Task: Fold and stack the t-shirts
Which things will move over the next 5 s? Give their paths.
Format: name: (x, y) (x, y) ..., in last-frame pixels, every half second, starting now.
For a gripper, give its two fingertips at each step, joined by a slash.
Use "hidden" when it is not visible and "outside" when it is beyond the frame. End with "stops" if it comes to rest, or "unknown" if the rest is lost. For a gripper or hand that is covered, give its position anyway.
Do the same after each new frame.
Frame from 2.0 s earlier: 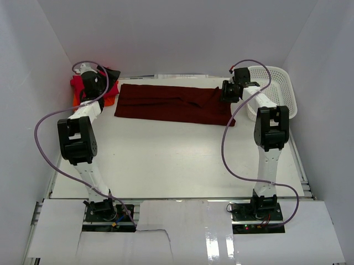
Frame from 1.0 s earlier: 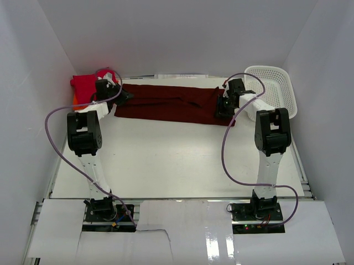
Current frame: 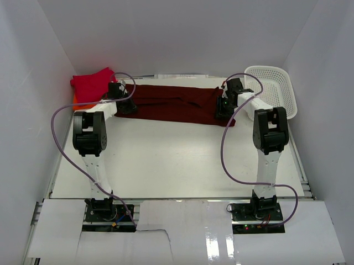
dark red t-shirt: (176, 104) (176, 104) (179, 118) (185, 134) stops
robot's left gripper: (135, 110)/(138, 108) (134, 111)/(137, 110) (135, 125)/(137, 124) (136, 150)/(139, 148) (134, 158)/(137, 156) (143, 132)/(147, 131) (171, 135)/(175, 135) (174, 135)/(178, 135) (174, 135)/(178, 135) stops
robot's right gripper: (215, 118)/(221, 118) (216, 118)/(222, 118) (222, 132)/(228, 132) (229, 151)/(237, 151) (231, 153)/(238, 153) (231, 143)/(239, 143) (218, 135)/(230, 134) (209, 135)/(218, 133) (207, 136)/(215, 133) (211, 136)/(218, 134) (209, 128)/(216, 126)

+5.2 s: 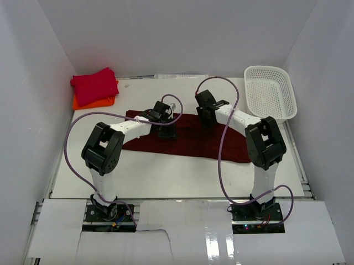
dark red t-shirt: (186, 135) (186, 135) (186, 135) (186, 135) (186, 135) (186, 135) (186, 135) (186, 134) (182, 132) (179, 131) (178, 132)
robot's left gripper: (173, 138)/(178, 138) (173, 141)/(177, 141) (172, 140)/(176, 140) (145, 101)/(157, 99) (147, 111)/(157, 110) (145, 112)/(155, 110) (143, 116)/(153, 114) (142, 116)/(152, 115) (131, 124)/(141, 121) (131, 131)/(142, 127) (132, 132)/(142, 128)
robot's right gripper: (207, 125)/(214, 122) (202, 119)/(210, 116) (201, 113)/(209, 110) (207, 136)/(218, 134) (213, 148)/(224, 146) (216, 151)/(227, 150) (217, 152)/(227, 151) (216, 149)/(226, 148) (213, 138)/(223, 137) (209, 124)/(218, 123) (209, 128)/(219, 126)

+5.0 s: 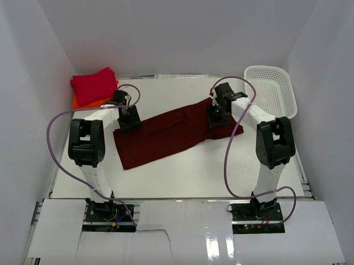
dark red t-shirt: (178, 132) (178, 132) (178, 132) (178, 130) (177, 128) (176, 128) (176, 128) (177, 128) (180, 131) (183, 135) (183, 137)
robot's left gripper: (132, 132)/(142, 128) (132, 132)/(142, 128) (132, 132)/(143, 128) (133, 134)/(143, 129) (136, 138)/(147, 134) (140, 151)/(151, 146) (144, 162)/(155, 156) (149, 170)/(159, 163) (167, 176)/(176, 169) (179, 186)/(189, 179) (179, 185)/(190, 179)
robot's right gripper: (209, 128)/(219, 126) (220, 124)/(220, 124) (221, 132)/(221, 132) (221, 129)/(221, 129) (219, 118)/(219, 118) (217, 109)/(218, 109) (214, 104)/(215, 104) (210, 100)/(211, 100) (207, 97)/(207, 97) (201, 95)/(201, 95) (199, 92)/(200, 92)

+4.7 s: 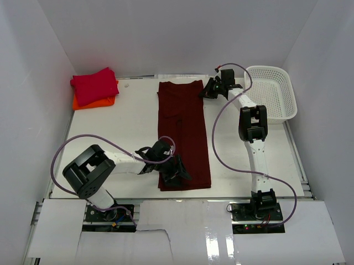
robot's left gripper: (181, 186)/(190, 180) (178, 175)/(190, 169) (158, 160)/(173, 157) (138, 140)/(153, 138) (142, 148)/(155, 146) (146, 164)/(158, 159) (151, 181)/(164, 176) (153, 182)/(166, 177) (155, 183)/(166, 178) (157, 186)/(166, 181) (157, 187)/(164, 184)
robot's right gripper: (199, 94)/(200, 94) (201, 87)/(201, 87) (203, 84)/(207, 84) (221, 115)/(231, 114) (226, 146)/(237, 146) (213, 168)/(224, 168) (207, 182)/(216, 183) (204, 183)/(210, 183) (206, 184)/(209, 184) stops

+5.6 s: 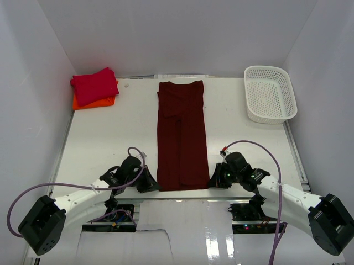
dark red t-shirt: (183, 137) (183, 137) (182, 135) (182, 130) (182, 123) (182, 121) (181, 119) (181, 117) stops
robot's left gripper: (160, 188)/(160, 188) (158, 187)/(158, 187) (161, 178)/(161, 178) (157, 164)/(157, 164) (159, 149)/(159, 149) (160, 139)/(160, 139) (161, 126)/(161, 126) (161, 120)/(161, 120) (162, 116)/(162, 116) (162, 114)/(162, 114) (161, 112)/(161, 112)
robot's right gripper: (208, 185)/(208, 185) (209, 182)/(209, 182) (207, 177)/(208, 177) (206, 166)/(207, 166) (206, 153)/(206, 153) (206, 143)/(206, 143) (203, 133)/(204, 133) (202, 122)/(202, 122) (202, 117)/(202, 117) (202, 115)/(202, 115) (203, 112)/(203, 112)

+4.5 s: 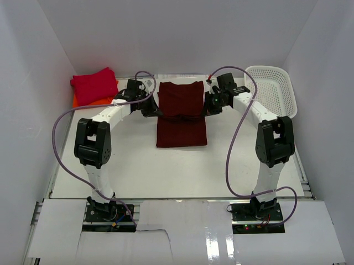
robot's left gripper: (162, 114)/(162, 114) (161, 112)/(161, 112) (162, 115)/(162, 115) (161, 114)/(161, 114) (158, 114)/(163, 112) (156, 107)/(163, 104) (161, 110)/(165, 109) (174, 137)/(174, 137) (179, 138)/(179, 138) (179, 143)/(179, 143) (179, 144)/(179, 144)
robot's right gripper: (202, 115)/(202, 115) (203, 112)/(203, 112) (202, 115)/(202, 115) (202, 113)/(202, 113) (200, 111)/(204, 111) (199, 106)/(205, 106) (193, 109)/(198, 109) (185, 122)/(185, 122) (180, 127)/(180, 127) (179, 127)/(179, 127) (176, 118)/(176, 118)

